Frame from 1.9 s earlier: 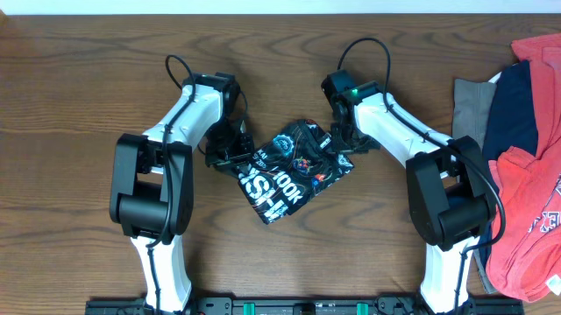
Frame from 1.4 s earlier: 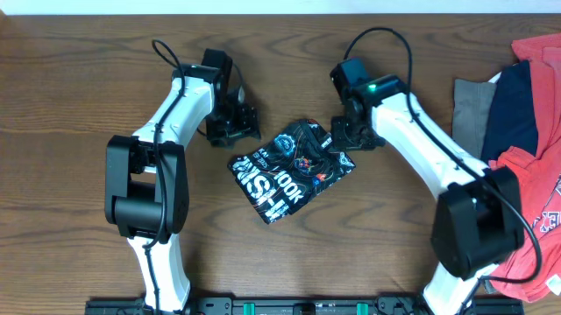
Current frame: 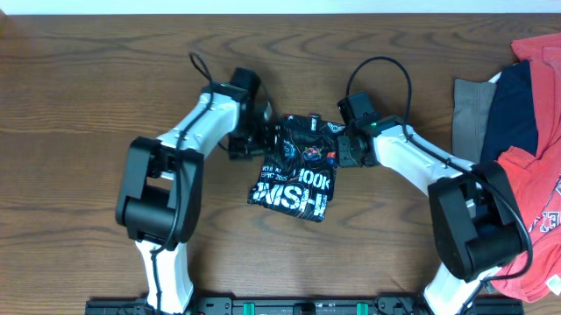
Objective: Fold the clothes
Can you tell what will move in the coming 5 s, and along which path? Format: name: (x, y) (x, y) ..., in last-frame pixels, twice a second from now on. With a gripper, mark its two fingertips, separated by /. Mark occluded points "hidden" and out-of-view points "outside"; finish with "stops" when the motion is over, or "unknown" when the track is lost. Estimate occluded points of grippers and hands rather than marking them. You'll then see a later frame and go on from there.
folded black printed shirt: (298, 168) (298, 168) (298, 168) (256, 143) (213, 119) (159, 120) (128, 125) stops
robot's left gripper: (258, 152)/(287, 150) (265, 120)/(297, 123) (287, 127)/(313, 132) (293, 128)/(294, 128) (174, 86)/(175, 85) (83, 107)/(97, 96) (82, 117)/(109, 92) (193, 109)/(228, 104) (208, 184)/(247, 182) (207, 178)/(247, 180) (186, 179)/(232, 190)
robot's right gripper: (347, 157)/(364, 156) (361, 156)/(381, 155) (368, 172)/(387, 172) (370, 174)/(389, 174) (383, 168)/(402, 169) (385, 167)/(405, 168) (375, 155)/(404, 159) (378, 131)/(416, 140) (380, 181)/(419, 192) (382, 176)/(423, 184) (402, 186)/(449, 189)

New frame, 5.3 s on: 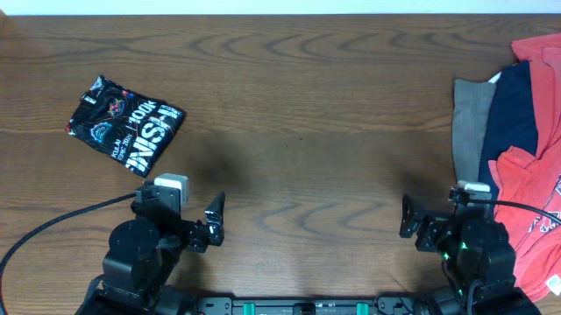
robot's left gripper: (180, 181)/(228, 191) (180, 181)/(228, 191) (180, 181)/(228, 191) (180, 181)/(227, 192) (180, 181)/(227, 192) (180, 181)/(227, 192) (178, 184)/(226, 194) (161, 208)/(205, 205) (159, 182)/(204, 181) (152, 175)/(198, 174) (152, 175)/(198, 174)
robot's right gripper: (406, 196)/(453, 201) (407, 217)/(454, 222) (423, 209)/(471, 216) (415, 172)/(463, 175) (403, 177)/(452, 172) stops

